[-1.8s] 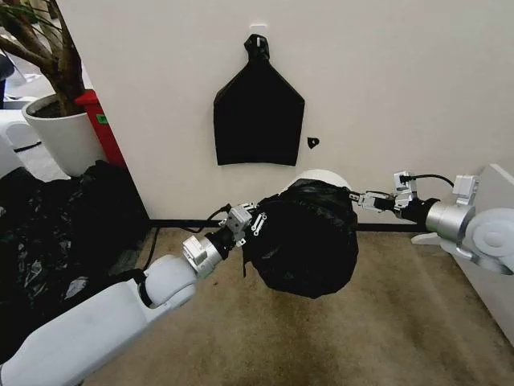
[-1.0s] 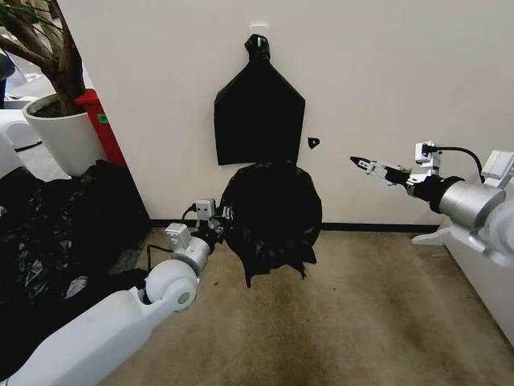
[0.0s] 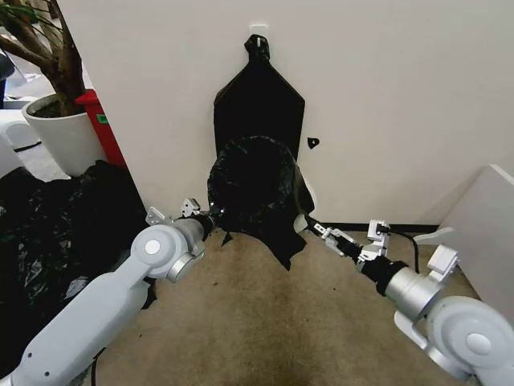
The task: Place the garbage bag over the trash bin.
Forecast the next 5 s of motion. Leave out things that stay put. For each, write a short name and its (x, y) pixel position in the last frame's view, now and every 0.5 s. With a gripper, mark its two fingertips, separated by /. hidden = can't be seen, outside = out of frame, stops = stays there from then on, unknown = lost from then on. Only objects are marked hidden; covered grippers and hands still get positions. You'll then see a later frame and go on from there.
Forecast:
black garbage bag: (260, 193) (265, 191) (266, 190) (267, 190) (269, 190) (272, 191) (280, 195) (299, 205) (317, 216) (332, 220) (336, 218)
white trash bin: (263, 188) (267, 187) (269, 187) (271, 187) (271, 187) (273, 187) (281, 192) (299, 204) (317, 215) (332, 220) (336, 218)
robot's left gripper: (227, 208)/(227, 208) (232, 209)/(232, 209) (233, 208)/(233, 208) (235, 207)/(235, 206) (235, 206)/(235, 206) (238, 207)/(238, 206) (234, 205)/(234, 205) (232, 208)/(232, 208) (277, 213)/(277, 213) (288, 209)/(288, 209) (289, 205)/(289, 205)
robot's right gripper: (331, 229)/(312, 218) (309, 236)/(292, 234) (291, 238)/(276, 236) (285, 234)/(279, 233) (282, 237)/(281, 237) (289, 250)/(289, 250) (306, 259)/(306, 259) (352, 204)/(333, 204) (313, 209)/(301, 208) (311, 223)/(311, 223) (315, 216)/(315, 216)

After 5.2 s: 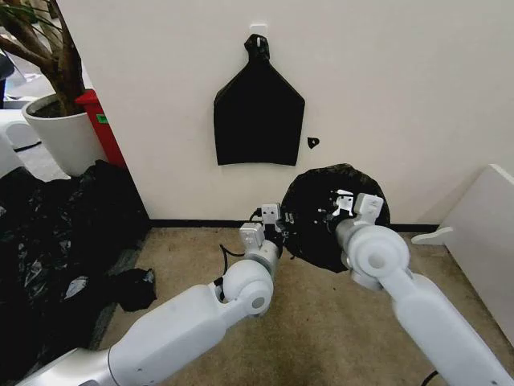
black garbage bag: (336, 217) (332, 213) (335, 213) (337, 216) (340, 215) (342, 214) (340, 215) (342, 216) (325, 230) (304, 247) (303, 261)
white trash bin: (336, 217) (332, 213) (335, 213) (337, 216) (340, 215) (342, 214) (340, 215) (342, 215) (325, 228) (304, 244) (303, 260)
robot's left gripper: (289, 205)/(289, 205) (285, 200)/(286, 200) (287, 199)/(287, 199) (290, 200)/(290, 200) (293, 198)/(293, 198) (293, 197)/(293, 197) (293, 198)/(293, 198) (294, 198)/(294, 198) (284, 208)/(284, 208) (264, 243)/(264, 243) (269, 269)/(269, 269)
robot's right gripper: (319, 207)/(319, 207) (306, 208)/(306, 208) (326, 209)/(326, 209) (315, 205)/(315, 205) (319, 210)/(319, 210) (315, 209)/(315, 209) (324, 207)/(324, 207) (322, 206)/(321, 206) (314, 201)/(314, 201) (349, 174)/(349, 174) (405, 203)/(396, 203)

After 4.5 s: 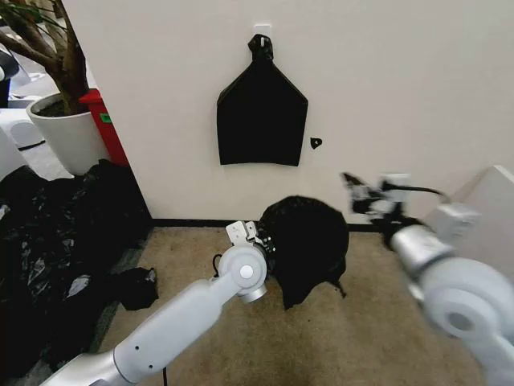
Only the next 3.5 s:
black garbage bag: (304, 247) (303, 261) (302, 276) (302, 281) stops
white trash bin: (304, 244) (303, 260) (302, 276) (302, 283) stops
robot's left gripper: (264, 243)/(264, 243) (269, 269)/(269, 269) (264, 276)/(264, 275) (257, 277)/(268, 274) (250, 268)/(276, 261) (225, 235)/(253, 227) (140, 159)/(180, 174) (71, 219)/(124, 236)
robot's right gripper: (349, 174)/(349, 174) (405, 203)/(396, 203) (415, 210)/(383, 209) (425, 219)/(384, 216) (417, 225)/(377, 221) (412, 233)/(373, 229) (422, 241)/(377, 236) (425, 261)/(377, 257)

